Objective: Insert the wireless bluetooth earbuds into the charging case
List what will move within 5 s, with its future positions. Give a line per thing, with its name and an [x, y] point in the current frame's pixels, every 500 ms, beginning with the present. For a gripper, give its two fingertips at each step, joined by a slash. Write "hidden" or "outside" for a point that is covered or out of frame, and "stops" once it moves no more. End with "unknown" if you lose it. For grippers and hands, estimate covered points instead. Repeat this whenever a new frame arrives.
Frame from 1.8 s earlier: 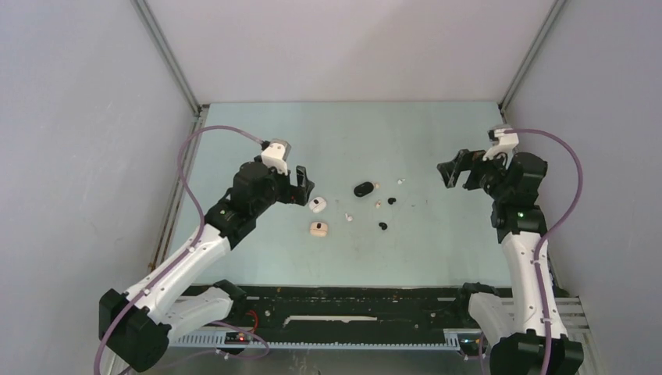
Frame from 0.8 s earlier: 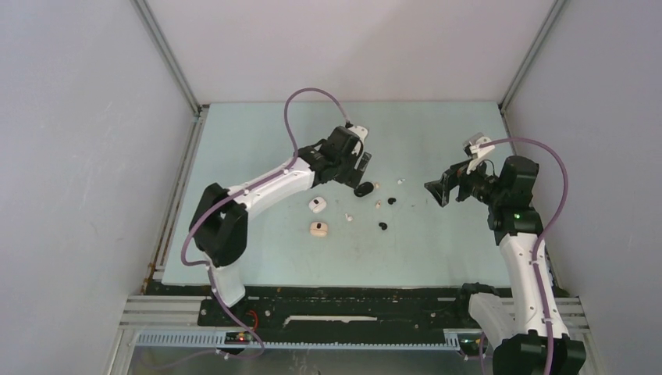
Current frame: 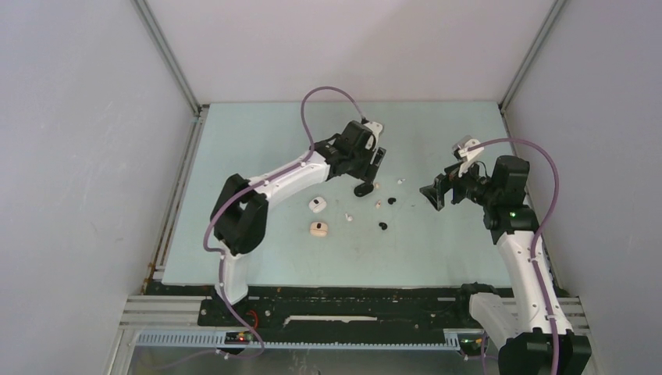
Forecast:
robot's left gripper: [356, 168]/[374, 177] [353, 182]/[376, 192] [364, 189]/[385, 196] [370, 202]/[390, 209] [325, 203]/[348, 212] [303, 205]/[328, 213] [310, 195]/[335, 201] [317, 207]/[340, 210] [329, 209]/[352, 216] [314, 193]/[337, 206] [307, 185]/[316, 207]

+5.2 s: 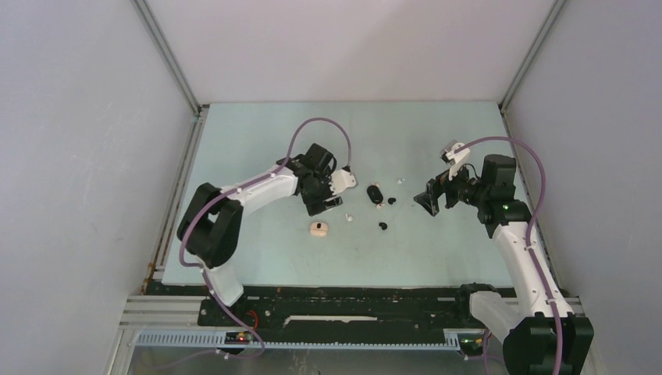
robot's left gripper: [314, 193]/[320, 212] [321, 192]/[326, 208] [323, 196]/[326, 208] [324, 199]/[327, 208] [346, 209]/[351, 221] [354, 220]/[361, 231] [356, 222]/[362, 233] [351, 217]/[365, 238] [352, 213]/[365, 226] [374, 215]/[379, 225] [384, 215]/[384, 217]
robot's right gripper: [415, 197]/[435, 178] [414, 197]/[435, 179] [411, 200]/[430, 181] [412, 200]/[431, 180] [408, 193]/[423, 187] [372, 211]/[381, 206] [362, 222]/[365, 219] [368, 220]/[370, 219] [388, 211]/[388, 207] stops

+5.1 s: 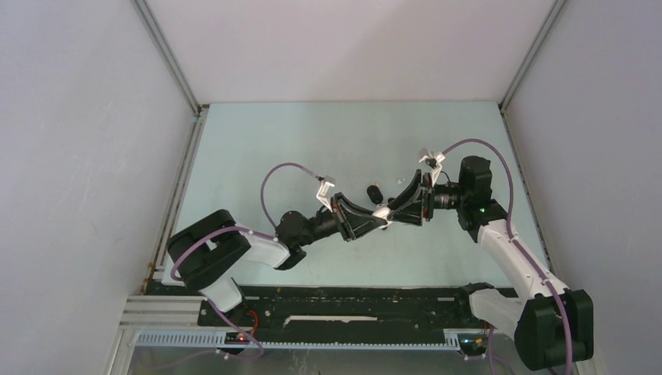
white charging case: [382, 214] [374, 235] [371, 243] [372, 243] [374, 244] stops
robot's left gripper: [384, 218]/[384, 220] [377, 238]/[379, 243] [368, 246]/[370, 251] [373, 246]/[375, 251] [375, 245]/[377, 250] [371, 240]/[377, 258] [373, 246]/[377, 258] [374, 242]/[380, 256] [378, 240]/[381, 250] stops
robot's right gripper: [387, 215]/[387, 206] [390, 233]/[389, 223] [385, 248]/[382, 235] [381, 247]/[379, 236] [379, 246]/[378, 241] [380, 245]/[379, 241] stops

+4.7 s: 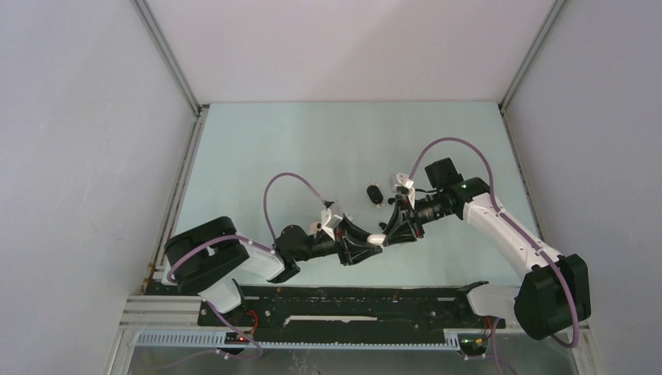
white charging case: [376, 239] [376, 239] [376, 239] [376, 239] [376, 239] [376, 240] [376, 240] [376, 241] [377, 243] [379, 245] [357, 241]
robot's left gripper: [380, 240]/[382, 249] [379, 240]/[381, 249] [379, 243]/[381, 249] [379, 242]/[380, 249] [379, 242]/[381, 250] [379, 243]/[381, 251] [379, 244]/[380, 251] [379, 246]/[380, 250] [381, 252]/[382, 257] [381, 252]/[382, 257] [359, 246]/[361, 251]
robot's right gripper: [382, 241]/[381, 237] [383, 240]/[382, 236] [383, 240]/[383, 236] [383, 240]/[383, 236] [383, 240]/[383, 237] [383, 241]/[382, 237] [382, 242]/[382, 238] [382, 244]/[381, 237] [381, 242]/[380, 232] [390, 228]/[388, 216] [396, 212]/[398, 206]

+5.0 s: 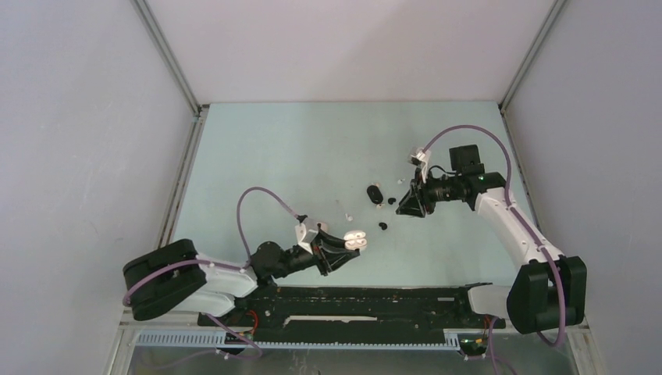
white charging case: [355, 240] [344, 244] [338, 244] stops
robot's left gripper: [357, 246]/[359, 250] [346, 250]/[347, 255] [340, 250]/[341, 255] stops
robot's right gripper: [396, 210]/[399, 204] [397, 203]/[401, 198] [393, 179]/[396, 176] [384, 182]/[387, 179] [393, 180]/[397, 172] [400, 185]/[401, 176] [397, 179]/[398, 172] [398, 185]/[399, 178] [399, 188]/[399, 180] [403, 187]/[402, 179] [401, 183]/[401, 180]

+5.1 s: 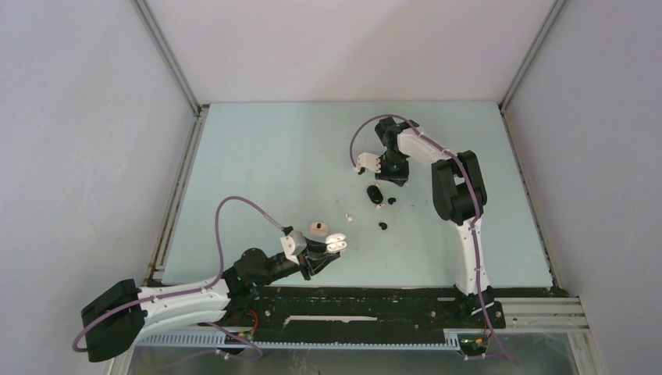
white charging case: [335, 242] [339, 236] [358, 217] [362, 218] [358, 207] [359, 194] stops
white earbud: hidden hidden [368, 206] [355, 202] [358, 167] [365, 164] [361, 180] [358, 184] [355, 186] [352, 189] [352, 191]
robot's left gripper: [337, 248]/[339, 252] [338, 244]/[340, 249] [360, 220]/[362, 224] [366, 224]/[367, 228] [362, 213]/[364, 216] [363, 200]/[364, 204] [360, 201]/[362, 205] [362, 200]/[364, 204] stops
robot's right gripper: [401, 184]/[401, 182] [387, 192]/[388, 189] [368, 202]/[368, 199] [353, 205]/[353, 201] [355, 165]/[356, 161] [362, 157]/[363, 154] [359, 177]/[359, 174] [357, 181]/[357, 177] [354, 185]/[355, 181] [352, 187]/[352, 183] [351, 190]/[351, 186]

